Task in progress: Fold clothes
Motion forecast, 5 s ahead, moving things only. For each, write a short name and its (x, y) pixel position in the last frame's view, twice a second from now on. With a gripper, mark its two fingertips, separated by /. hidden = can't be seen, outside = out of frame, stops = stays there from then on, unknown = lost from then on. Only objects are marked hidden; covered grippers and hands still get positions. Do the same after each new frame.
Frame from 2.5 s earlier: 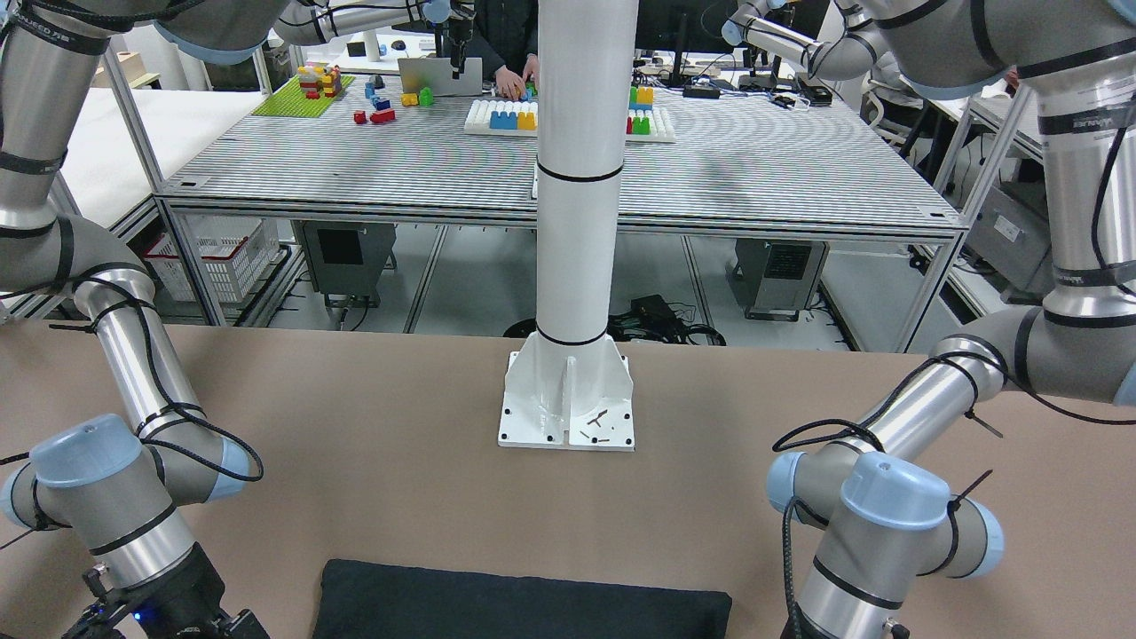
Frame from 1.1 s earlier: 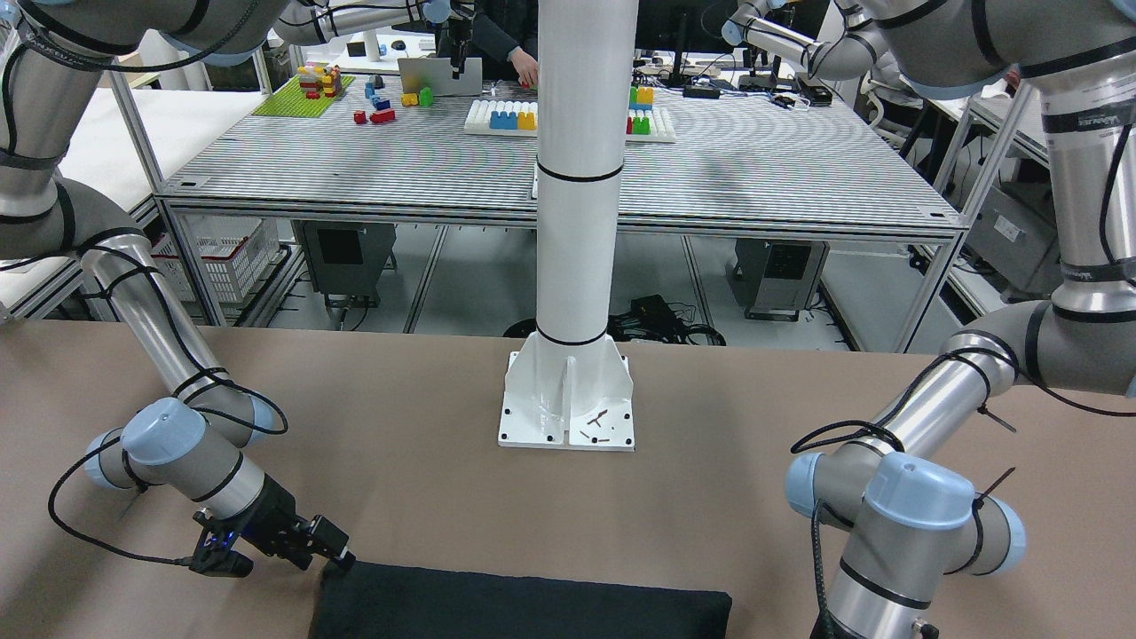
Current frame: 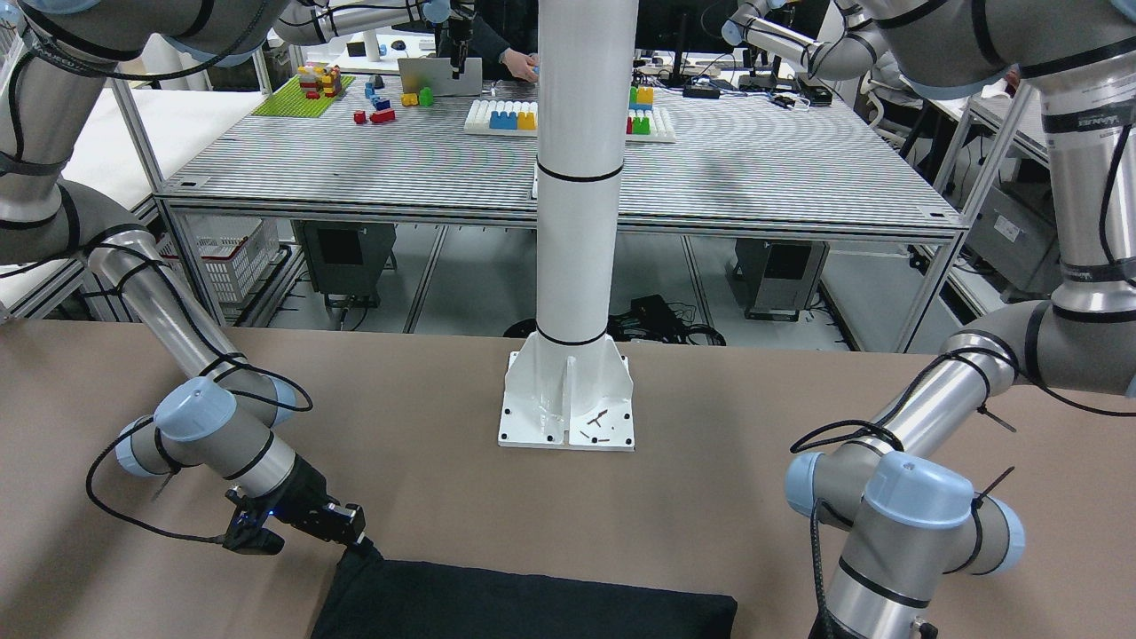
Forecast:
black garment: (515, 611) (517, 584) (518, 560) (518, 564) stops
left gripper: (364, 541)/(359, 545) (437, 474)/(431, 478) (502, 415)/(495, 420) (502, 432)/(472, 449) (491, 455)/(449, 477) (464, 486)/(425, 505) (457, 493)/(419, 511) stops
right gripper: outside outside outside outside outside (777, 630)/(829, 635) (772, 637)/(823, 637) (766, 637)/(805, 637) (761, 637)/(784, 637) (758, 637)/(772, 637) outside

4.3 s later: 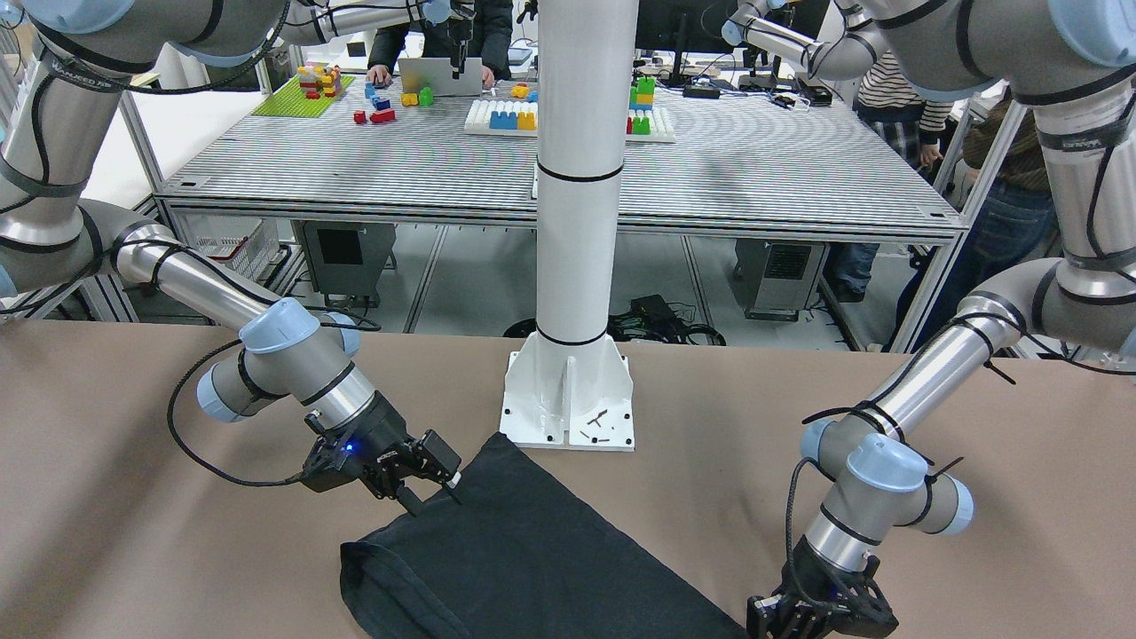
black garment: (518, 566) (518, 569) (519, 573) (529, 584) (537, 593) stops
left gripper: (456, 493)/(419, 511) (456, 495)/(416, 512) (456, 497)/(413, 513) (453, 498)/(408, 513) (453, 501)/(406, 515) (462, 511)/(411, 524) (471, 522)/(416, 533) outside outside outside outside

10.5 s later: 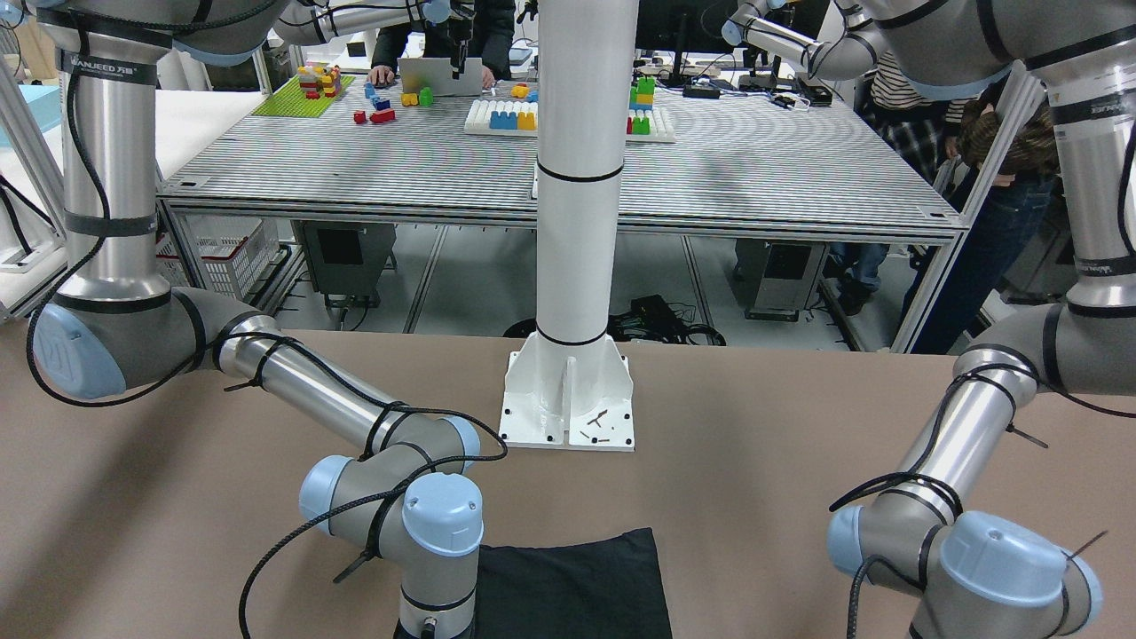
left gripper: outside outside outside outside outside outside (516, 614)/(455, 626) (503, 620)/(443, 631) (490, 627)/(432, 636) (481, 611)/(426, 618) (477, 567)/(426, 573)

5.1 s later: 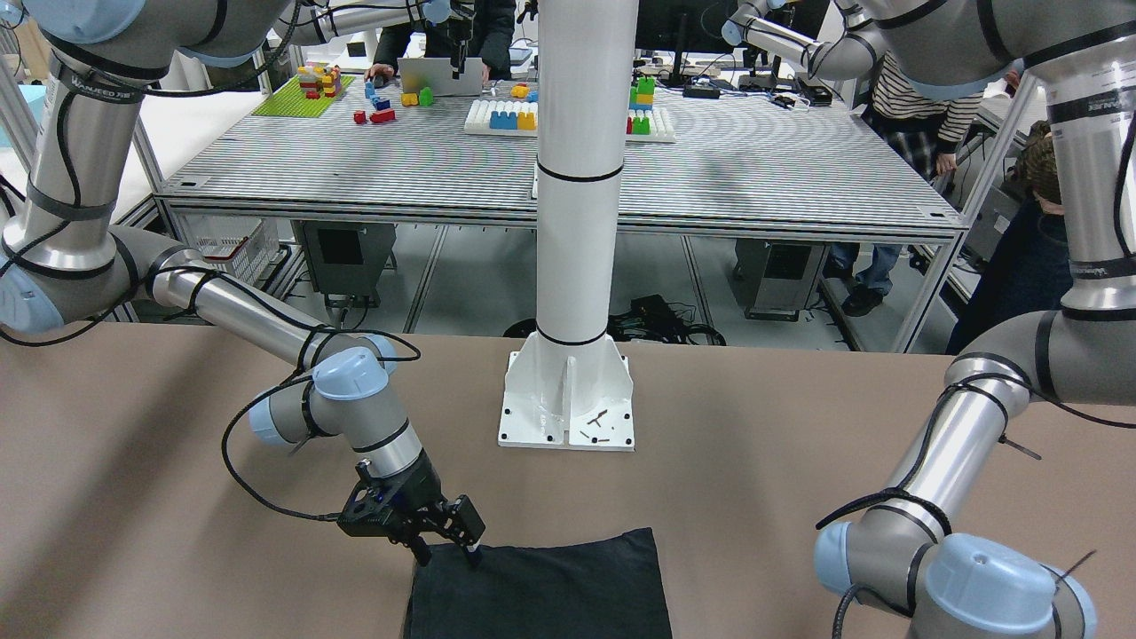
black garment: (543, 598) (543, 598) (548, 599) (554, 599) (561, 600) (582, 602) (590, 601) (584, 597) (578, 593) stops
left gripper: (476, 557)/(426, 563) (494, 559)/(441, 560) (501, 570)/(453, 569) (506, 583)/(464, 582) (511, 596)/(475, 594) (511, 592)/(495, 592) (510, 583)/(503, 585) (508, 572)/(501, 574) (505, 563)/(498, 565) (499, 564)/(492, 566) (494, 564)/(487, 566)
right gripper: outside outside outside outside outside outside outside outside (691, 608)/(737, 627) (669, 581)/(715, 599) (651, 558)/(697, 575)

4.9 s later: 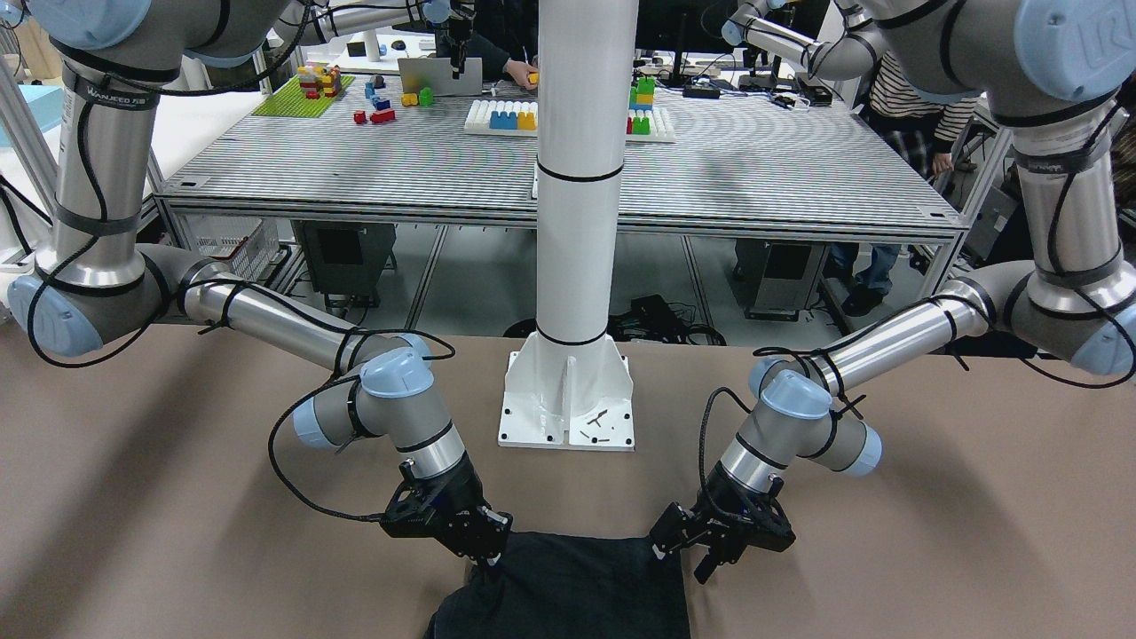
black garment: (572, 593) (568, 592) (563, 590) (551, 584) (539, 577) (528, 565) (517, 551) (510, 551) (513, 578) (516, 605) (518, 625)
left gripper: (495, 564)/(488, 566) (491, 564)/(484, 566) (486, 563)/(480, 564) (479, 545)/(473, 547) (472, 527)/(465, 529) (463, 504)/(456, 505) (452, 478)/(445, 480) (443, 481)/(436, 483) (435, 539)/(428, 540) (428, 596)/(420, 597) (422, 637)/(414, 637)
right gripper: (653, 561)/(699, 579) (646, 549)/(690, 565) (639, 537)/(680, 551) (641, 529)/(667, 538) (644, 521)/(653, 525) (635, 503)/(640, 506) (622, 481)/(628, 485) (614, 467)/(619, 470) outside outside outside

